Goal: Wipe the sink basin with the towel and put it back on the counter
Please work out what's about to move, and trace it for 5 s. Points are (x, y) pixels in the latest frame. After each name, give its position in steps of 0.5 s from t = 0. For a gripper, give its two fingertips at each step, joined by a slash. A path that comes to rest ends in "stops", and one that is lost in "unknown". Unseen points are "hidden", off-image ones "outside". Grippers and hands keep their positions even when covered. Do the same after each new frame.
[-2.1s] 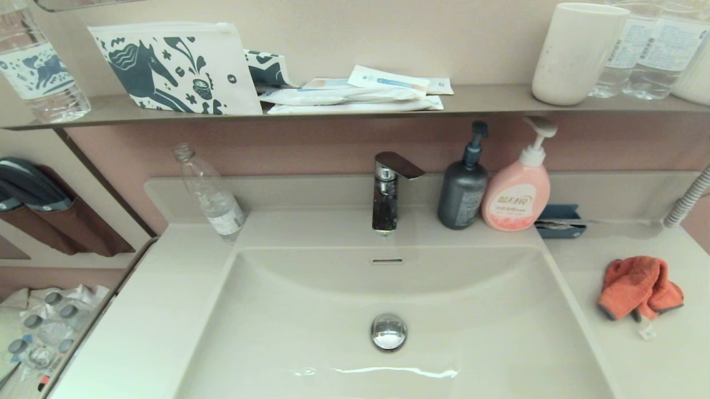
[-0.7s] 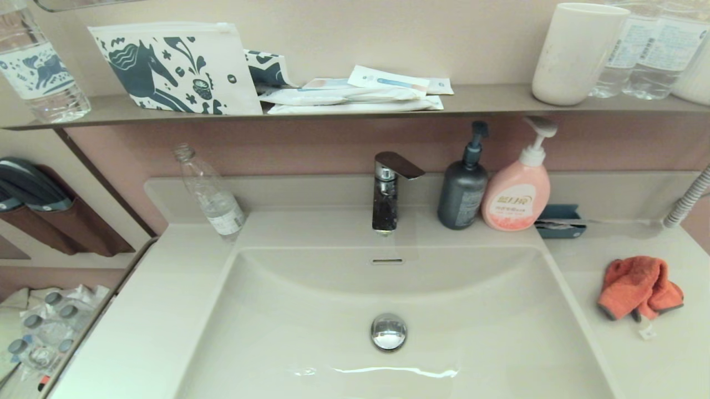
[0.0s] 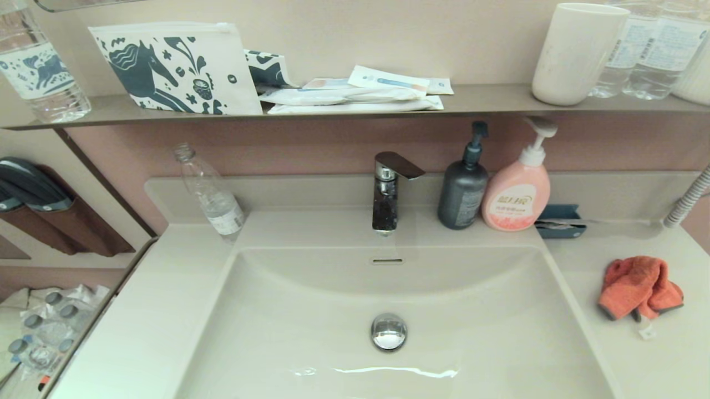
robot's left gripper: outside (120, 296)/(122, 297) (218, 241)/(218, 241) (297, 193)/(297, 193) (345, 194)/(346, 194) (377, 190)/(378, 190) (398, 201)/(399, 202) (405, 184)/(406, 184) (410, 179)/(411, 179) (412, 163)/(413, 163) (399, 169)/(400, 170)

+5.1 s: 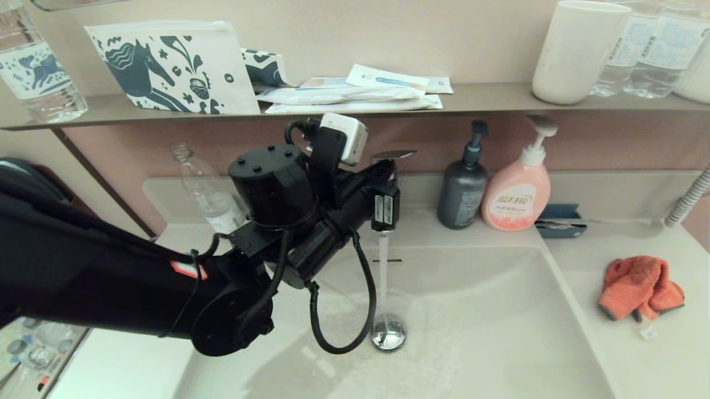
robot's left gripper: (393, 167)/(394, 167) (392, 146)/(393, 146) (406, 144)/(407, 144) (408, 156)/(409, 156) (410, 178)/(411, 178) (399, 178)/(400, 178) (330, 214)/(331, 214) (156, 204)/(157, 205) outside outside outside

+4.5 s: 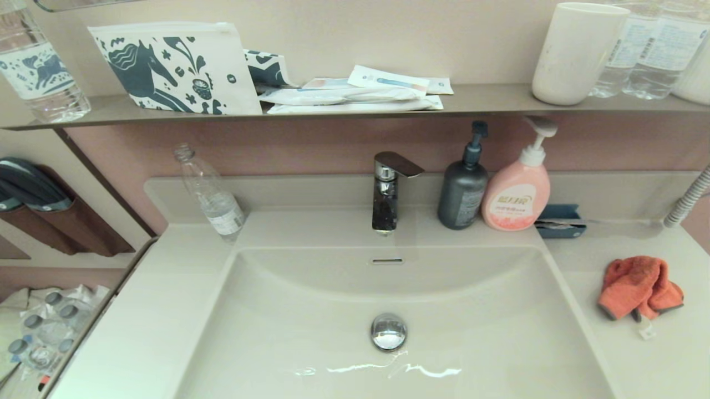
robot's right gripper: outside outside outside outside outside outside outside outside outside outside (683, 291)/(684, 291)

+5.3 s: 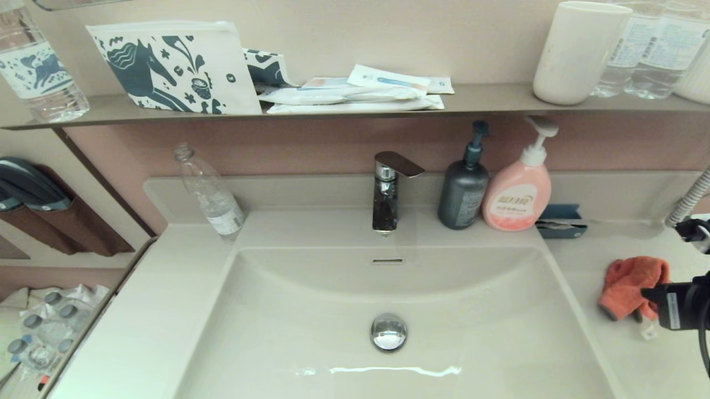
orange towel: (639, 288) (639, 288) (637, 289) (641, 288) (652, 285) (650, 287) (624, 295) (592, 306) (498, 339) (471, 363) (447, 378)
robot's right gripper: (637, 290)/(652, 289) (618, 272)/(666, 265) (628, 281)/(689, 274) (611, 282)/(660, 281) (638, 275)/(640, 276) (681, 261)/(684, 261) (689, 260)/(691, 260) (601, 282)/(604, 282) (496, 316)/(498, 316) (474, 344)/(476, 345) (463, 368)/(465, 368)

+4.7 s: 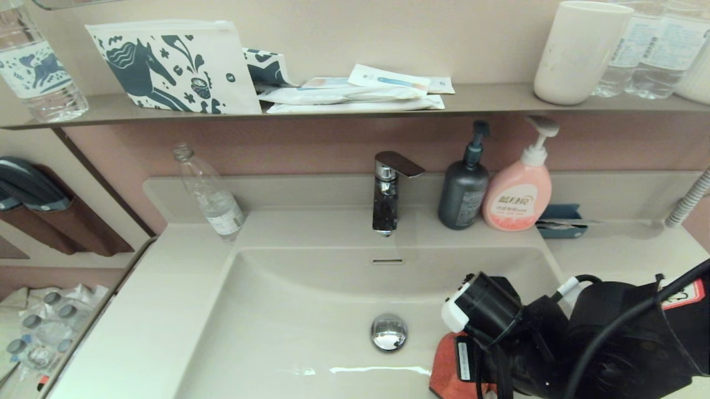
orange towel: (460, 370) (440, 382) (390, 388) (351, 378) (324, 354) (302, 330) (329, 321) (356, 311) (389, 306) (431, 319) (446, 347)
robot's right gripper: (473, 354)/(475, 354) (452, 372)/(454, 372) (402, 377)/(404, 377) (361, 366)/(362, 365) (332, 348)/(334, 348) (310, 320)/(311, 320) (327, 303)/(329, 303) (362, 299)/(363, 298) (409, 295)/(411, 295) (451, 314)/(452, 314) (473, 361)/(474, 360)

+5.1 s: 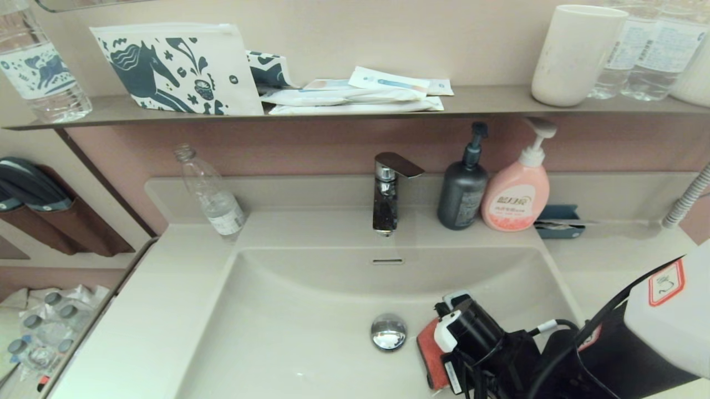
orange towel: (444, 354) (405, 370) (354, 372) (333, 350) (338, 329) (365, 316) (409, 316) (456, 331) (512, 355) (554, 372) (572, 377)
robot's right gripper: (468, 369)/(469, 369) (408, 386)/(410, 385) (361, 358)/(362, 357) (342, 330)/(344, 330) (355, 306)/(357, 305) (390, 302)/(392, 302) (431, 305)/(433, 305) (470, 312)/(472, 311) (522, 346)/(524, 345) (577, 365)/(579, 363) (578, 380)/(580, 379)

